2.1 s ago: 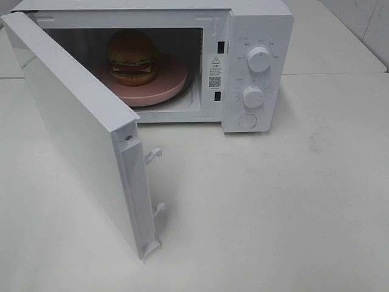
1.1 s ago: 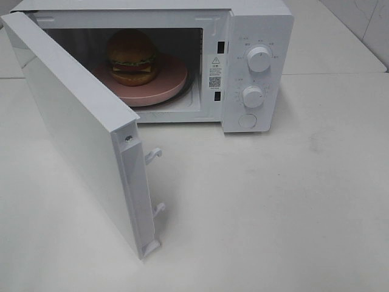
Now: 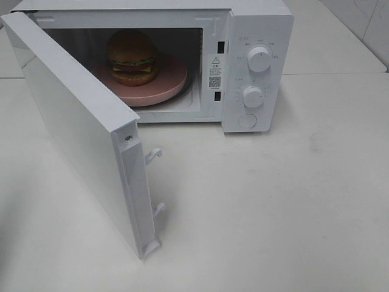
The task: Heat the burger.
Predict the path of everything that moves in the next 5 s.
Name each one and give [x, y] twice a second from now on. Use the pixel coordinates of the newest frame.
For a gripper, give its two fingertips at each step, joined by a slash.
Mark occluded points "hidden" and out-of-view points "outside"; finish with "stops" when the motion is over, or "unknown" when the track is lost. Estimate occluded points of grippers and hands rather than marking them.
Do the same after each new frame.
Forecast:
white microwave door: [85, 127] [85, 127] [85, 127] [85, 127] [104, 115] [116, 99] [121, 86] [123, 78] [123, 75] stops
left gripper: outside outside outside [52, 122]/[49, 115] [91, 123]/[88, 116] [120, 110]/[116, 103] [142, 76]/[137, 71] [161, 65]/[156, 61] [183, 66]/[177, 62] [196, 64]/[190, 61] [202, 66]/[196, 62]

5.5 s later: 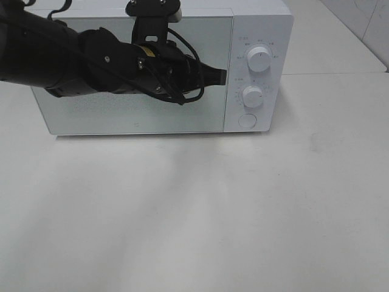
left gripper: [201, 68]/[190, 60] [213, 130]/[190, 126] [180, 148]/[139, 136] [148, 166]/[89, 146] [81, 148]/[12, 135] outside outside outside outside outside outside

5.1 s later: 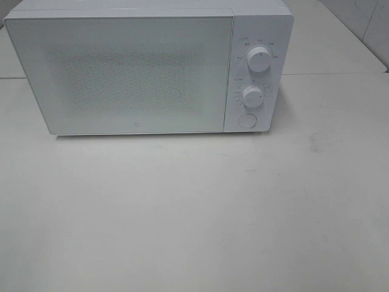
right gripper: outside outside outside outside [378, 74]/[388, 67] [341, 63]/[382, 57] [321, 89]/[375, 84] [280, 106]/[335, 105] [254, 108]/[307, 109] [241, 103]/[289, 103] [236, 98]/[279, 98]

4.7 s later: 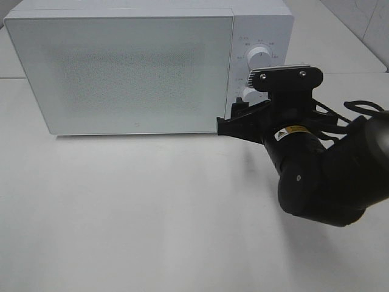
right gripper: [238, 101]/[283, 101] [234, 96]/[277, 96] [231, 95]/[274, 95] [235, 96]/[268, 96] [241, 96]/[264, 96] [243, 92]/[263, 100] [246, 89]/[260, 104] [249, 86]/[256, 107] [251, 85]/[253, 108] stops

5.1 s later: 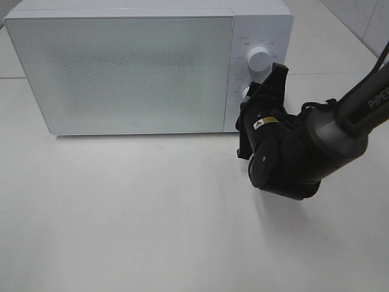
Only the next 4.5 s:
right gripper: [254, 85]/[250, 108] [261, 86]/[251, 114] [260, 82]/[259, 120] [246, 122]/[261, 136] [239, 177]/[242, 147] [248, 207]/[239, 165] [284, 221]/[268, 171] outside outside outside

